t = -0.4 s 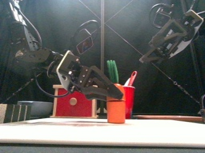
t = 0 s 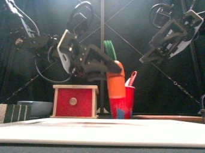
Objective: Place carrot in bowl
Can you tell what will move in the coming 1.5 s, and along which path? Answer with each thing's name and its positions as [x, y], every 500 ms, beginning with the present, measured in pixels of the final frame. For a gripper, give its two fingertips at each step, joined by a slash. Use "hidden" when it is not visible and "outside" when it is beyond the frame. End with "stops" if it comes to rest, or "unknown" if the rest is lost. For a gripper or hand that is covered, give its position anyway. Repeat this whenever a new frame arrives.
orange toy carrot with green leaves: [114, 74] [90, 51] [62, 63] [47, 79]
left gripper: [121, 71]/[116, 75] [94, 45]/[89, 52] [66, 59]/[62, 63] [52, 76]/[48, 78]

